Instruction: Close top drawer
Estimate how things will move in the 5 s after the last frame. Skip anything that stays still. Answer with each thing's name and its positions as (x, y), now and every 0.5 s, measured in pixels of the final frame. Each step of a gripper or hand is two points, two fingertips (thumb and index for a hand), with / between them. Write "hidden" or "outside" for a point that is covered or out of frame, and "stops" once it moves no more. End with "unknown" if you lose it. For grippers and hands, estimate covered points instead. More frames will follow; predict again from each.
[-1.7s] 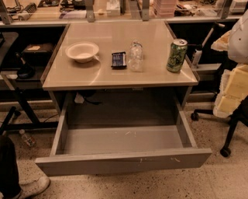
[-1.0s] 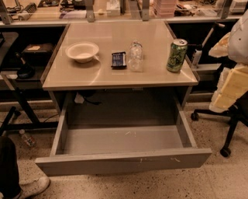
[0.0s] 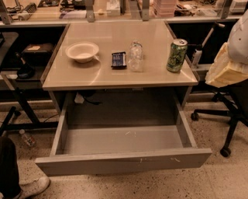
robot gripper with yellow fingers: (207, 84)/(206, 79) (211, 88)/(210, 83) (215, 92)/(214, 87) (220, 122)/(218, 117) (217, 147)/(216, 141) (212, 154)/(211, 148) (198, 165)/(196, 160) (186, 171)/(185, 166) (181, 171)/(180, 166) (177, 169)/(176, 164) (172, 166)/(172, 162)
human hand: outside outside outside outside outside outside outside (2, 145)/(0, 141) (3, 139)/(1, 135) (4, 134)/(1, 130) (4, 130)/(1, 126)

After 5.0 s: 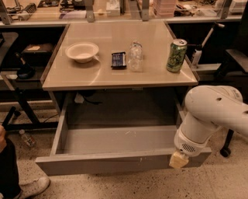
gray top drawer: (123, 131) (123, 129) (123, 126) (123, 126) (123, 126) (122, 118) (122, 110) stops
robot gripper with yellow fingers: (172, 166)/(172, 162) (169, 161)/(169, 157) (166, 156)/(166, 152) (166, 156)/(166, 152) (166, 156)/(166, 152) (166, 165)/(170, 144) (165, 175)/(173, 137) (165, 167)/(171, 142) (166, 156)/(165, 152) (163, 149)/(163, 145) (161, 142)/(161, 138)

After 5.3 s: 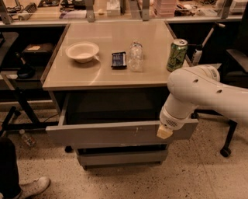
gray top drawer: (122, 110) (122, 109) (122, 108) (122, 107) (122, 107) (121, 105) (121, 96) stops
robot gripper with yellow fingers: (159, 137)/(159, 133) (157, 134)/(157, 130) (155, 131)/(155, 127) (153, 129)/(153, 126) (153, 129)/(153, 126) (152, 133)/(155, 123) (149, 145)/(159, 114) (149, 143)/(158, 116) (151, 136)/(156, 120) (153, 130)/(154, 124) (150, 125)/(150, 122)

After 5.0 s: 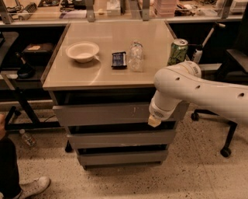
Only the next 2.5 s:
robot gripper with yellow fingers: (150, 125)/(150, 122) (147, 119)/(147, 116) (146, 117)/(146, 114) (146, 117)/(146, 114) (144, 126)/(148, 111) (141, 135)/(151, 108)

